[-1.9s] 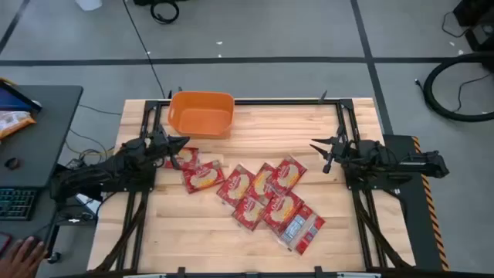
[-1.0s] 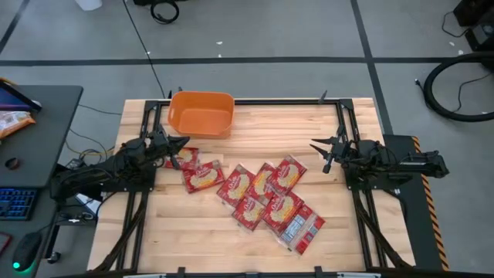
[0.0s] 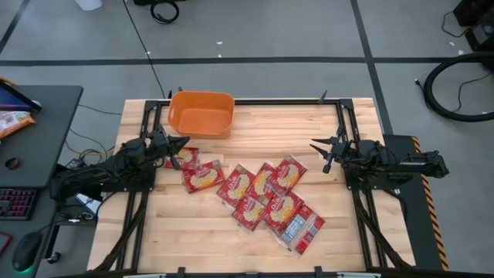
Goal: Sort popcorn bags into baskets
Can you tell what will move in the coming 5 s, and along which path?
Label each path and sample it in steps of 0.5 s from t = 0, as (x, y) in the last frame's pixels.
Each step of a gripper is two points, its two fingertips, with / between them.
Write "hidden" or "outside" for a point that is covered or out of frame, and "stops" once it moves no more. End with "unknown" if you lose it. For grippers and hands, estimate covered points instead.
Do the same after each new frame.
robot's left gripper: (190, 138)/(190, 138) (189, 136)/(189, 137) (187, 134)/(187, 134) (184, 129)/(184, 129) (205, 139)/(205, 139) (212, 162)/(214, 166) (214, 168)/(216, 173) (203, 172)/(205, 179) (185, 169)/(186, 177) (181, 162)/(182, 174) (179, 164)/(180, 175)
robot's right gripper: (310, 144)/(311, 139) (310, 144)/(311, 139) (310, 144)/(311, 139) (310, 144)/(311, 139) (324, 123)/(325, 121) (325, 120)/(325, 119) (322, 130)/(320, 129) (318, 134)/(317, 132) (303, 133)/(303, 130) (295, 136)/(295, 133) (295, 135)/(295, 132)

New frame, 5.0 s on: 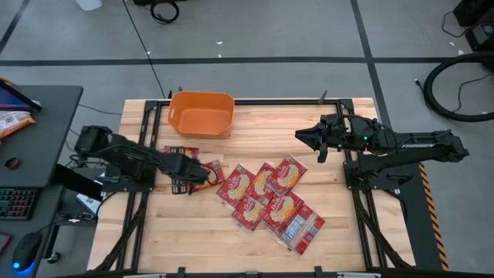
red popcorn bag: (179, 158) (178, 158) (178, 159) (181, 162) (185, 155) hidden hidden (205, 120) stops
robot's left gripper: (179, 164)/(180, 175) (175, 164)/(176, 174) (175, 169)/(175, 171) (178, 172)/(178, 172) (184, 168)/(184, 168) (190, 130)/(190, 130) (201, 116)/(201, 116) (201, 113)/(202, 118) (214, 155)/(214, 161) (209, 177)/(210, 188) (207, 177)/(210, 187)

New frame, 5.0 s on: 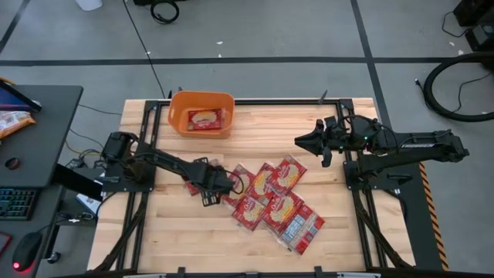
red popcorn bag: (204, 177) (203, 175) (200, 173) hidden hidden (205, 121) stops
robot's left gripper: (207, 177)/(210, 187) (207, 175)/(210, 185) (206, 180)/(206, 181) (200, 160)/(200, 160) (203, 118)/(203, 118) (206, 114)/(206, 117) (217, 150)/(219, 156) (226, 177)/(230, 180) (225, 176)/(230, 180) (231, 182)/(235, 184) (232, 181)/(233, 182)

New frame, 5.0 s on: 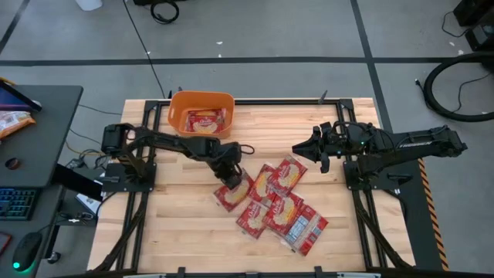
red popcorn bag: (234, 191) (213, 149) (200, 119) stops
robot's left gripper: (232, 181)/(233, 182) (209, 141)/(209, 142) (199, 102)/(199, 103) (198, 114)/(198, 115) (201, 107)/(201, 113) (223, 139)/(223, 145) (237, 163)/(238, 169) (237, 170)/(239, 176) (234, 160)/(237, 166) (239, 143)/(242, 150) (236, 144)/(239, 151)
robot's right gripper: (293, 151)/(292, 148) (292, 149)/(292, 146) (292, 144)/(292, 141) (293, 134)/(294, 132) (293, 134)/(294, 132) (292, 141)/(293, 139) (289, 156)/(289, 153) (301, 181)/(300, 177) (299, 187)/(296, 178) (297, 185)/(295, 177) (293, 181)/(292, 179)

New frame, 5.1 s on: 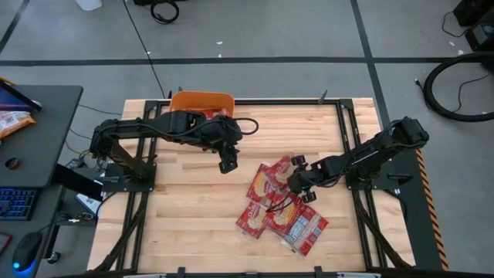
red popcorn bag: (284, 173) (284, 175) (285, 175) (284, 176) (284, 176) (285, 175) (283, 177) (278, 182) (273, 187) (270, 187) (268, 187)
robot's left gripper: (236, 144)/(239, 151) (237, 144)/(239, 151) (250, 161)/(252, 174) (254, 171)/(256, 184) (253, 173)/(256, 186) (252, 177)/(255, 189) (252, 177)/(255, 189) (255, 174)/(258, 186) (258, 180)/(258, 194) (260, 182)/(259, 196) (260, 182)/(260, 192)
robot's right gripper: (293, 181)/(292, 180) (293, 181)/(293, 181) (291, 180)/(291, 180) (290, 183)/(289, 180) (290, 191)/(288, 182) (290, 188)/(288, 179) (290, 187)/(289, 182) (289, 191)/(289, 190) (286, 196)/(286, 196) (280, 196)/(280, 195) (272, 190)/(272, 190)

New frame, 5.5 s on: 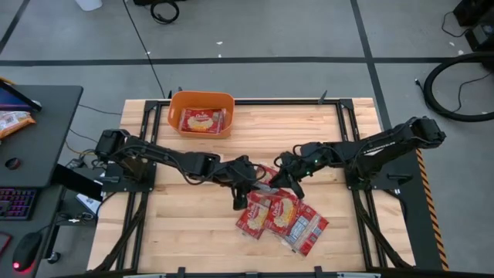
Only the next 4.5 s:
red popcorn bag: (266, 187) (250, 155) (232, 118) (220, 106) (207, 110) (200, 112) stops
robot's left gripper: (259, 187)/(259, 189) (239, 151)/(239, 152) (221, 119)/(222, 120) (210, 108)/(210, 109) (199, 104)/(200, 105) (194, 106)/(196, 111) (187, 108)/(191, 115) (209, 136)/(211, 141) (220, 171)/(223, 176) (238, 187)/(243, 188)
robot's right gripper: (270, 186)/(269, 183) (279, 151)/(279, 144) (280, 159)/(280, 152) (281, 160)/(282, 154) (281, 147)/(284, 142) (281, 145)/(285, 140) (281, 149)/(283, 144) (284, 173)/(285, 166) (282, 182)/(282, 175) (287, 179)/(287, 172)

